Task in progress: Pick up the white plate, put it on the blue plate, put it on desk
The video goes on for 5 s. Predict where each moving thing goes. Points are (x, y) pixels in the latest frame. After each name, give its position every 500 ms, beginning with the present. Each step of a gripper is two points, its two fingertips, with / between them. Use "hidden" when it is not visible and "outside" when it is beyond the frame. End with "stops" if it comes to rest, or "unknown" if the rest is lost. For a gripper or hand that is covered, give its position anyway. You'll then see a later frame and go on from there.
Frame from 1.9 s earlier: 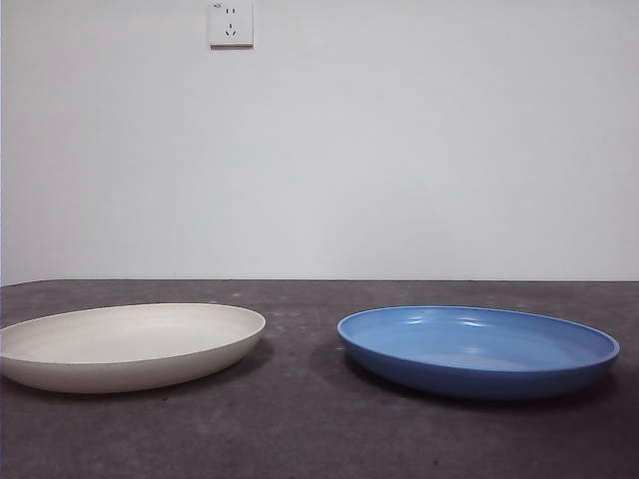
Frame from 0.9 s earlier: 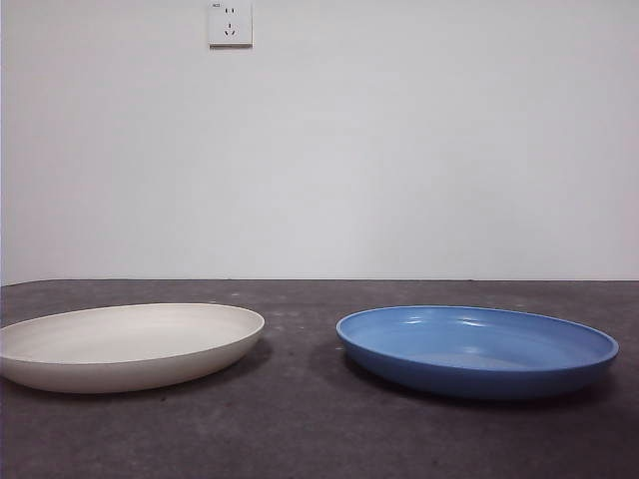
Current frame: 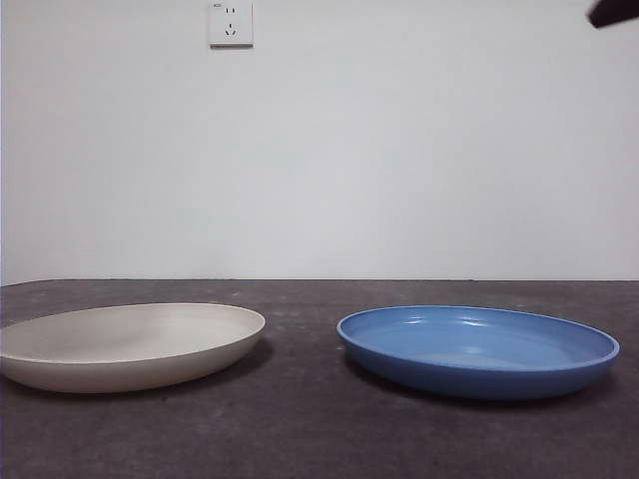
white plate: (128, 346) (128, 346) (128, 346) (128, 346) (128, 346) (128, 346) (128, 346) (128, 346) (130, 343) (139, 330) (147, 310)
left gripper: outside outside (38, 30)/(0, 47) (33, 63)/(0, 87) (60, 95)/(0, 127) (81, 176)/(0, 214) (92, 263)/(0, 302) (90, 290)/(2, 326) (71, 304)/(11, 328) (53, 317)/(17, 332) (46, 307)/(23, 320)
right gripper: (591, 20)/(637, 30) (565, 8)/(637, 16) (596, 51)/(637, 63) (606, 63)/(637, 75) (603, 61)/(637, 74) (602, 60)/(637, 73) (602, 61)/(637, 74) (604, 64)/(637, 77) (604, 64)/(637, 77) (604, 64)/(637, 77) (608, 59)/(637, 72)

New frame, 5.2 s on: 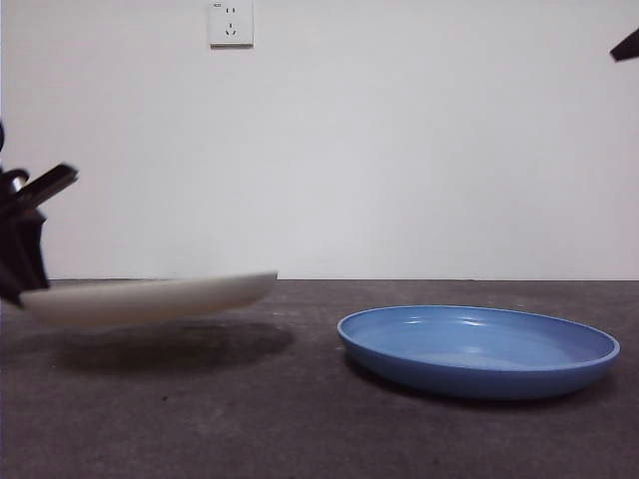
white plate: (149, 300) (261, 215) (409, 164) (477, 237) (484, 294) (482, 308) (485, 320) (476, 329) (470, 332) stops
left gripper: (48, 293)/(26, 308) (157, 210)/(145, 229) (291, 177)/(296, 201) (350, 232)/(346, 252) (359, 276)/(347, 286) (360, 286)/(346, 295) (363, 295)/(347, 304) (387, 293)/(334, 317) (407, 248)/(321, 292) (391, 126)/(300, 188) outside

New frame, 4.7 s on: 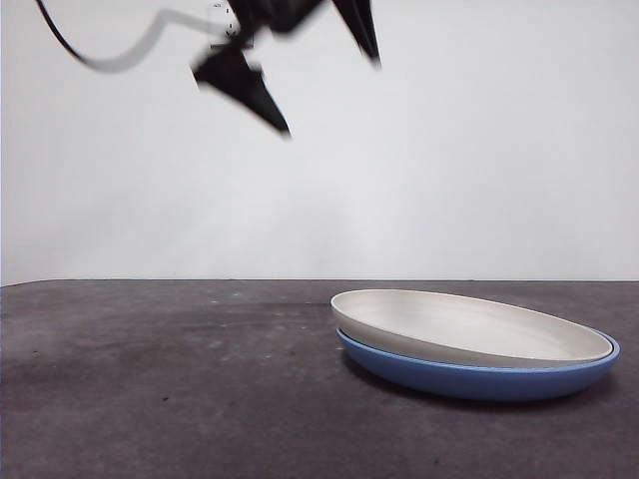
white plate: (470, 332) (470, 332) (470, 332) (470, 332) (470, 332) (470, 332) (470, 332) (470, 332) (470, 332) (468, 333) (442, 310)
blue plate: (477, 352) (477, 352) (477, 352) (477, 352) (477, 352) (477, 352) (477, 352) (477, 352) (477, 352) (475, 352) (449, 327)
right gripper: outside outside outside outside (558, 127)/(637, 177) (521, 243)/(613, 295) (503, 277)/(592, 328) (495, 288)/(582, 334) (520, 315)/(574, 333) (550, 338)/(572, 337) (537, 316)/(552, 312)

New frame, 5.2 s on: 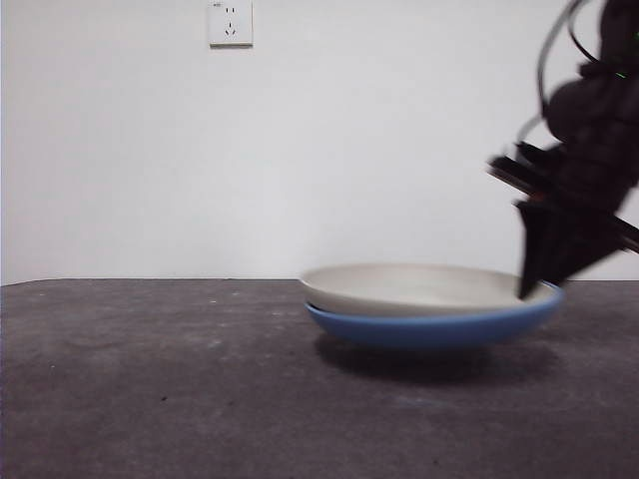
white plate: (427, 295) (337, 307) (308, 316) (314, 323) stops
blue plate: (434, 312) (344, 324) (314, 333) (319, 339) stops
right gripper: (523, 298)/(539, 294) (437, 308)/(454, 306) (409, 317)/(426, 315) (393, 307)/(444, 328) (401, 225)/(483, 257) (460, 74)/(555, 106) (507, 0)/(607, 12) outside outside outside outside

